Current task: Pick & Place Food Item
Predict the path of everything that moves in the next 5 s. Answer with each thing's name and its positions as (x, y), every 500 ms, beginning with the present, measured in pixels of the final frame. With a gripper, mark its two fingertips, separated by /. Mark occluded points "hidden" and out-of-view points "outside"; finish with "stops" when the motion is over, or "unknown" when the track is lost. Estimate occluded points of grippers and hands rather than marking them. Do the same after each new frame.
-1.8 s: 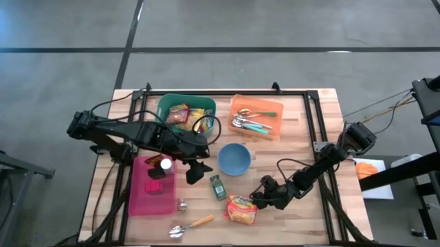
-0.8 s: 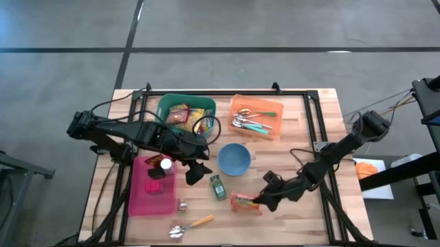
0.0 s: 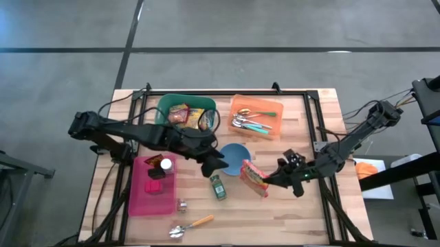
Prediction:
ramen noodle packet: (254, 178) (256, 176) (257, 174) (253, 173) (250, 173) (247, 176) (243, 179) (239, 182) (236, 185) (234, 188) (226, 172)
robot's left gripper: (224, 158)/(228, 167) (231, 156)/(233, 166) (236, 151)/(235, 167) (238, 143)/(238, 157) (245, 152)/(235, 166) (245, 152)/(234, 167) (242, 162)/(226, 177) (240, 169)/(222, 184) (235, 175)/(225, 183) (230, 178)/(230, 179) (231, 178)/(231, 178)
robot's right gripper: (263, 181)/(263, 181) (265, 179)/(265, 179) (266, 176)/(266, 176) (261, 178)/(261, 178) (259, 177)/(259, 177) (256, 183)/(256, 183) (254, 183)/(254, 183) (250, 183)/(250, 183) (249, 184)/(249, 184) (249, 184)/(249, 184) (250, 190)/(244, 182)

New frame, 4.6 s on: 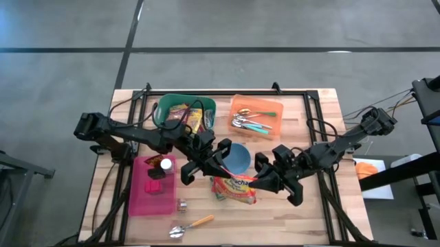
ramen noodle packet: (234, 188) (224, 168) (214, 148) (201, 131) (185, 120) (173, 111) (173, 114) stops
robot's left gripper: (230, 179)/(230, 179) (231, 176)/(231, 176) (219, 152)/(219, 152) (199, 122)/(199, 122) (176, 102)/(176, 102) (173, 101)/(173, 101) (179, 111)/(179, 111) (180, 112)/(180, 112) (179, 113)/(185, 117) (177, 114)/(187, 120) (188, 139)/(196, 148)
robot's right gripper: (249, 185)/(249, 184) (251, 190)/(243, 180) (245, 174)/(243, 163) (243, 169)/(243, 159) (242, 170)/(243, 161) (242, 170)/(243, 161) (242, 170)/(243, 162) (242, 170)/(243, 162) (242, 170)/(243, 162) (242, 170)/(244, 161) (243, 169)/(247, 159)

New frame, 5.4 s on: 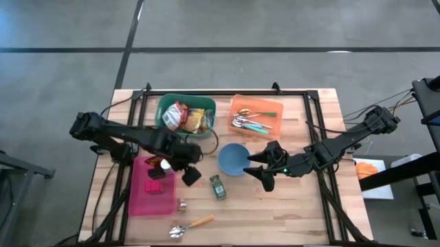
green spice bottle: (218, 187) (218, 187) (218, 187) (218, 187) (218, 187) (218, 187) (217, 188) (216, 189) (215, 190) (218, 183) (223, 171)
robot's left gripper: (186, 168)/(194, 177) (202, 185)/(212, 191) (202, 170)/(211, 176) (198, 165)/(205, 174) (177, 159)/(177, 172) (176, 157)/(176, 169) (174, 159)/(175, 171) (175, 159)/(175, 171) (176, 159)/(177, 171) (183, 161)/(181, 174) (202, 153)/(195, 169)
robot's right gripper: (244, 169)/(247, 159) (245, 170)/(249, 160) (242, 185)/(249, 176) (225, 195)/(236, 187) (215, 197)/(226, 189) (215, 199)/(225, 191) (213, 200)/(223, 193) (214, 195)/(225, 189) (217, 194)/(224, 190) (209, 203)/(215, 196) (219, 186)/(225, 178)

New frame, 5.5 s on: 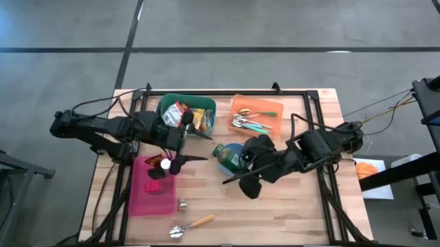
green spice bottle: (228, 158) (226, 163) (224, 167) (221, 172) (218, 176) (216, 176) (206, 174) (175, 168) hidden hidden hidden
robot's left gripper: (212, 141)/(207, 160) (218, 145)/(213, 163) (216, 155)/(211, 170) (214, 160)/(209, 175) (213, 166)/(209, 176) (214, 163)/(209, 175) (203, 164)/(199, 175) (171, 158)/(171, 167) (159, 165)/(161, 174) (160, 167)/(162, 177) (162, 170)/(163, 179)
robot's right gripper: (233, 171)/(238, 162) (234, 175)/(237, 166) (229, 180)/(232, 171) (226, 183)/(229, 174) (224, 187)/(226, 178) (222, 190)/(227, 175) (227, 183)/(233, 166) (228, 173)/(235, 155) stops

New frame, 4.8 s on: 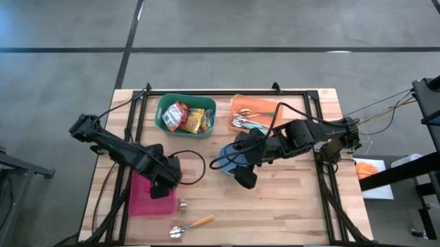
robot's left gripper: (161, 168)/(163, 178) (164, 173)/(166, 183) (165, 174)/(167, 183) (166, 175)/(167, 183) (166, 173)/(168, 185) (165, 173)/(167, 186) (164, 175)/(165, 188) (170, 192)/(170, 207) (186, 213)/(188, 229) (188, 219)/(189, 234) (189, 220)/(191, 234)
robot's right gripper: (231, 171)/(237, 153) (232, 172)/(238, 153) (232, 171)/(238, 153) (232, 171)/(238, 153) (232, 171)/(238, 153) (232, 172)/(238, 153) (231, 175)/(234, 155) (231, 177)/(235, 157) (242, 175)/(245, 154) (249, 186)/(255, 165) (249, 189)/(258, 169)

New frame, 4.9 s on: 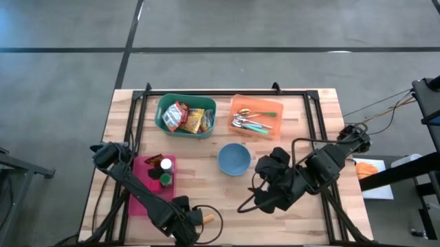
spoon with wooden handle: (191, 226) (191, 226) (191, 226) (191, 226) (191, 227) (192, 227) (193, 228) (204, 214) (213, 203) (220, 197) (227, 191)
robot's left gripper: (189, 218)/(190, 233) (192, 228)/(193, 239) (192, 226)/(192, 233) (193, 220)/(195, 235) (194, 216)/(195, 231) (193, 219)/(193, 227) (194, 224)/(194, 224) (201, 221)/(201, 222) (219, 201)/(219, 202) (225, 194)/(226, 195) (232, 191)/(232, 191)
robot's right gripper: (250, 189)/(258, 169) (248, 192)/(257, 173) (247, 197)/(256, 178) (247, 199)/(256, 180) (248, 200)/(257, 180) (248, 200)/(257, 180) (248, 200)/(257, 180) (254, 210)/(260, 189) (256, 213)/(256, 189) (252, 200)/(246, 180) (249, 193)/(242, 175)

